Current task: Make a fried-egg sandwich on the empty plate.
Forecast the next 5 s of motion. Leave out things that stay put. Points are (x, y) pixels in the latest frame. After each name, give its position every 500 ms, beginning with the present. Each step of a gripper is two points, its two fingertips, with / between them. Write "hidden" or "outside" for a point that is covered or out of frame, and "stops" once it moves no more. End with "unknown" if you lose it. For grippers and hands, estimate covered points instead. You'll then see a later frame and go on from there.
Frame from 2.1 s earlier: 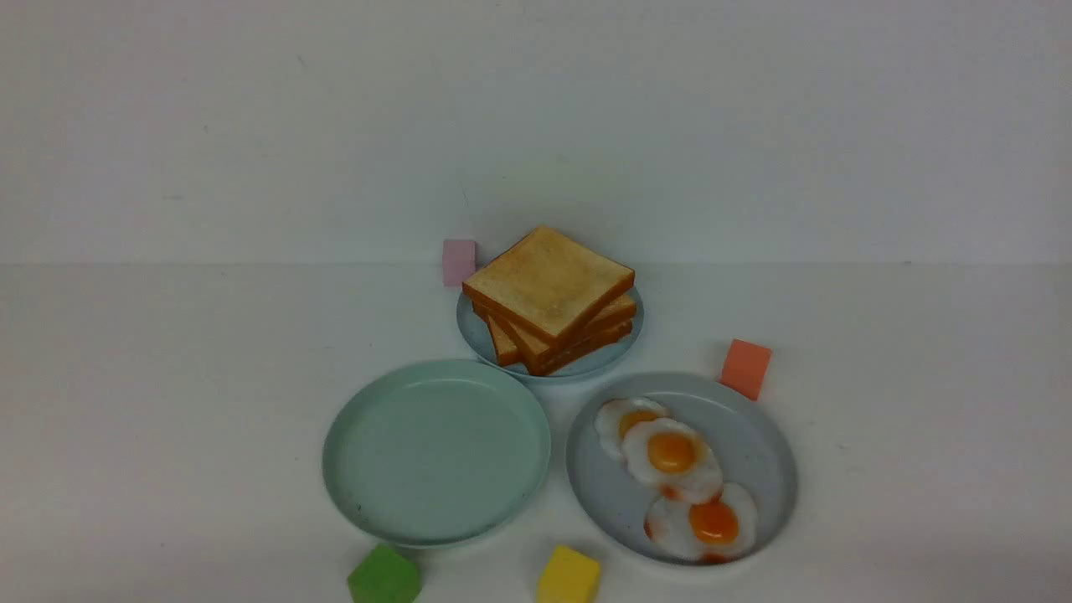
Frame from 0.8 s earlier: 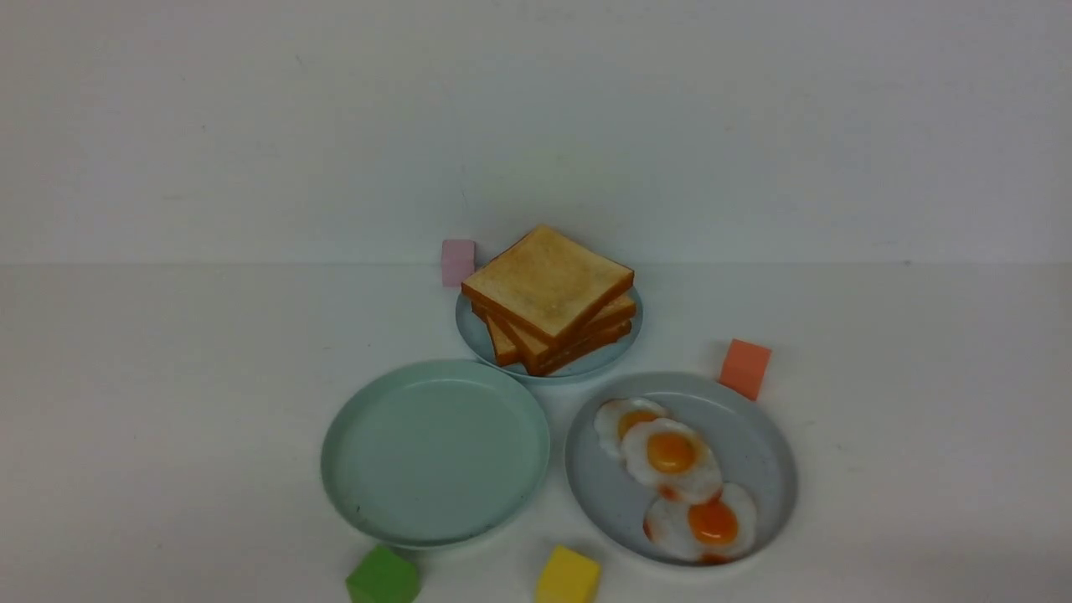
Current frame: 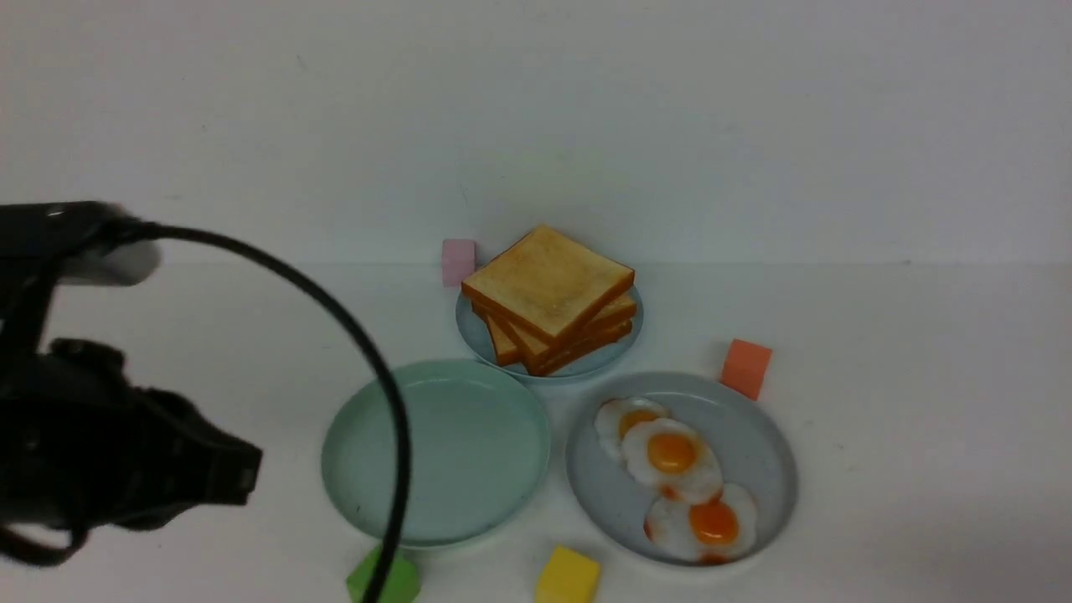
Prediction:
toast slice: (549, 281) (549, 281) (549, 281) (548, 283) (546, 284) (533, 273) (484, 224) (422, 417) (429, 425) (435, 436) (435, 456)
robot's left gripper: (247, 469)/(247, 469) (499, 384)/(499, 384) (560, 298)/(574, 304) (551, 279)/(597, 305) (554, 291)/(587, 312) (566, 277)/(577, 284) (529, 214)/(534, 217) (457, 420)/(461, 424) (472, 422)/(475, 426) (459, 450)/(462, 455) (439, 425)/(471, 467)

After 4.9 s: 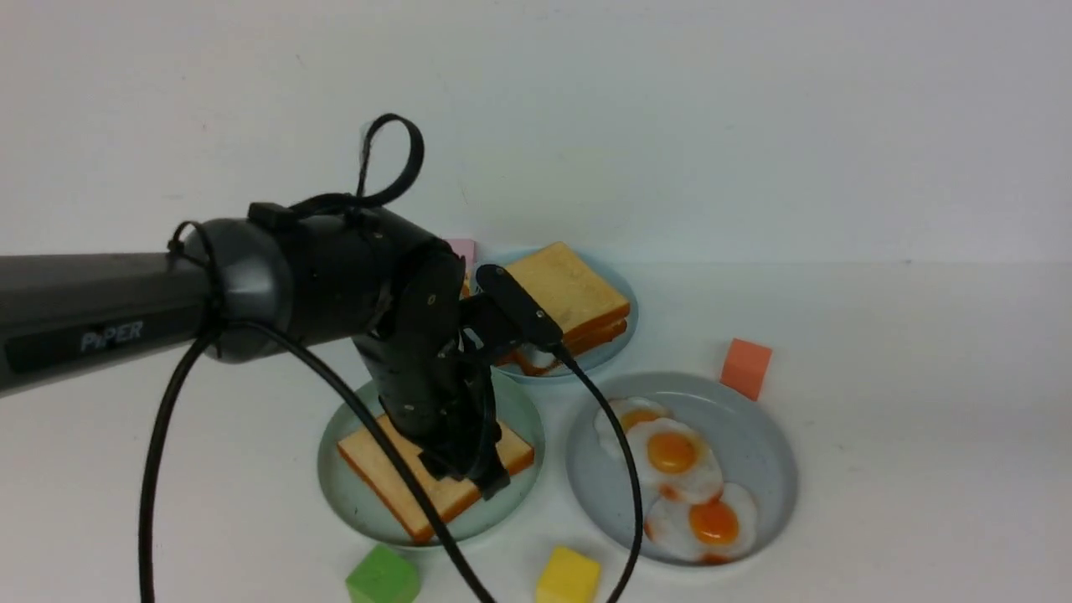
fried egg: (672, 459) (672, 459) (672, 459) (672, 459) (672, 459) (672, 459) (674, 430) (677, 400) hidden hidden hidden
robot's left gripper: (443, 436)/(468, 470) (525, 326)/(552, 346) (313, 508)/(313, 508) (214, 465)/(214, 465) (206, 448)/(206, 448) (205, 447)/(205, 447) (207, 450)/(207, 450) (206, 453)/(206, 454) (219, 442)/(219, 442) (221, 389)/(221, 390) (217, 386)/(219, 387)
robot's right gripper: outside outside (790, 499)/(810, 482) (650, 472)/(711, 423) (630, 501)/(679, 442) (641, 492)/(675, 443) (653, 462)/(662, 447) (688, 435)/(695, 424) (462, 402)/(468, 387) (420, 411)/(425, 398) (439, 455)/(445, 442)

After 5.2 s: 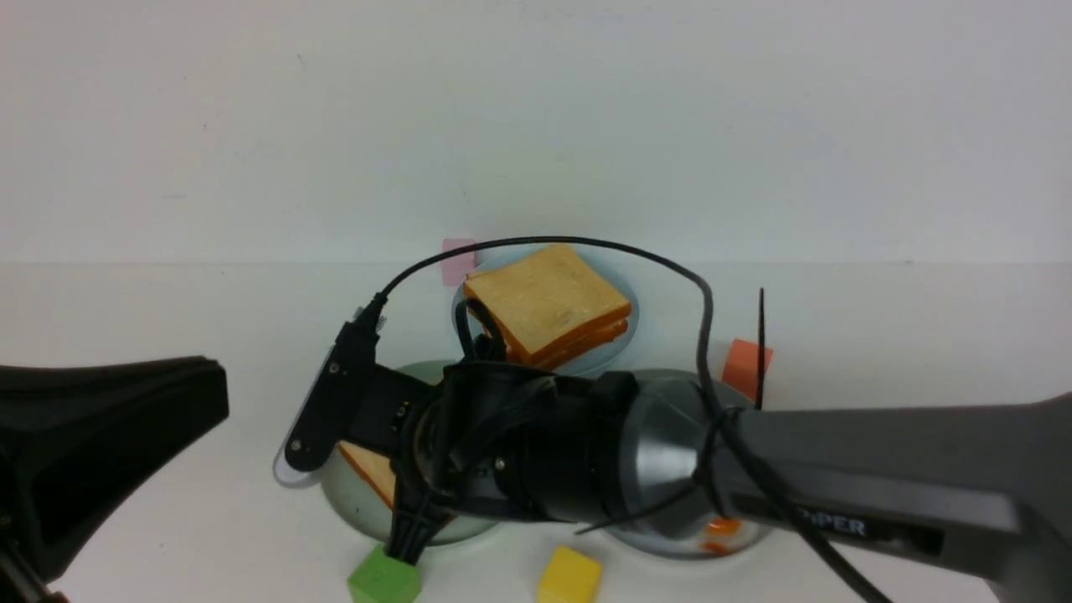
toast slice: (549, 303) (549, 303) (549, 303) (549, 303) (549, 303) (549, 303) (549, 303) (547, 303) (543, 301) (539, 296) (506, 238)
robot's left gripper: (217, 385)/(219, 386) (216, 384)/(219, 386) (216, 384)/(219, 386) (215, 384)/(219, 386) (340, 442)/(340, 443) (525, 354)/(525, 354) (556, 323)/(581, 341) (542, 295)/(577, 335) (551, 315)/(569, 334) (568, 308)/(569, 309) (529, 244)/(530, 246)
robot's right gripper: (422, 449)/(427, 436) (423, 447)/(427, 434) (414, 458)/(437, 401) (428, 463)/(462, 385) (802, 337)/(810, 329) outside outside outside outside outside outside

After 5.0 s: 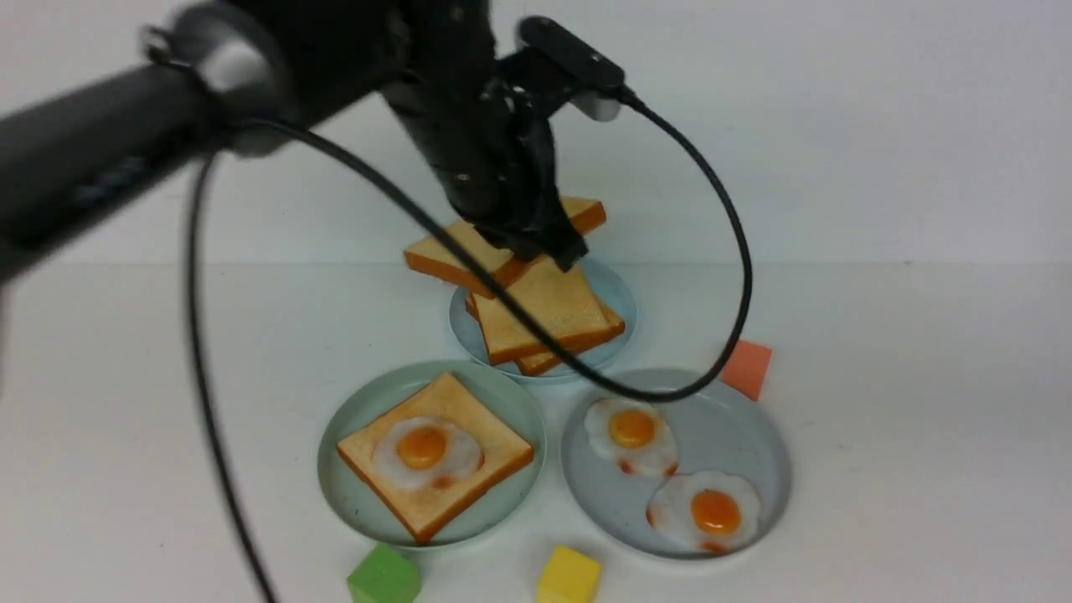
toast slice: (506, 238) (481, 306) (456, 374) (436, 431) (439, 444) stops
robot's left gripper: (529, 244)/(530, 246) (461, 400)/(462, 401) (448, 452)/(448, 453) (461, 461)/(462, 461) (468, 474)/(469, 477) (452, 462)/(480, 500) (435, 305)/(466, 321) (195, 494)/(195, 494) (203, 512)/(203, 512) stops

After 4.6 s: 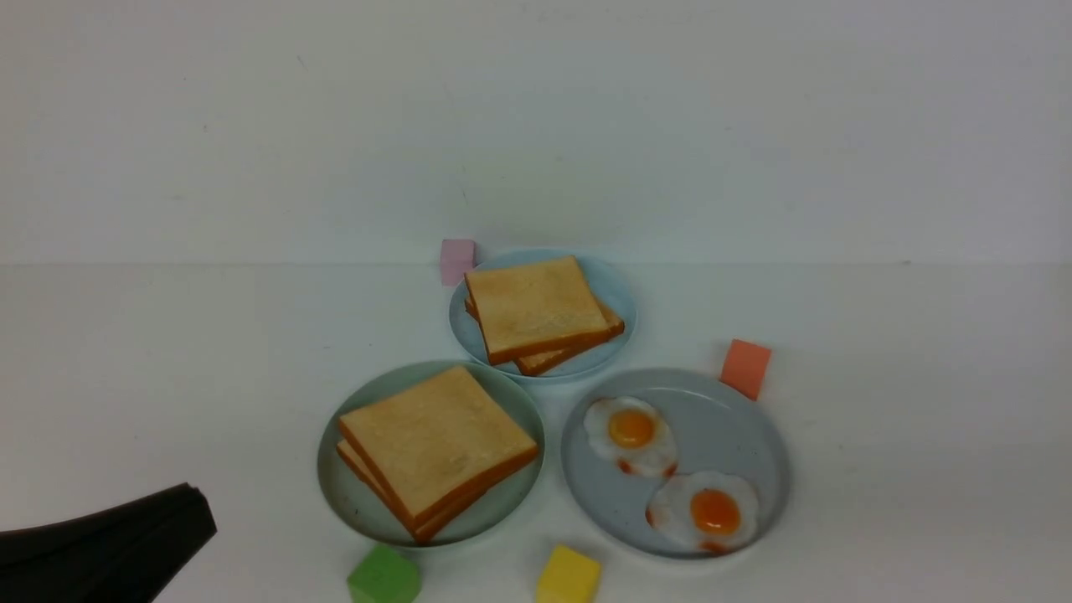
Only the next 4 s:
robot's left gripper: (203, 512)/(204, 512) (204, 512)/(206, 514) (204, 514)/(209, 518) (203, 513)/(209, 518) (183, 484)/(189, 489) outside outside stops

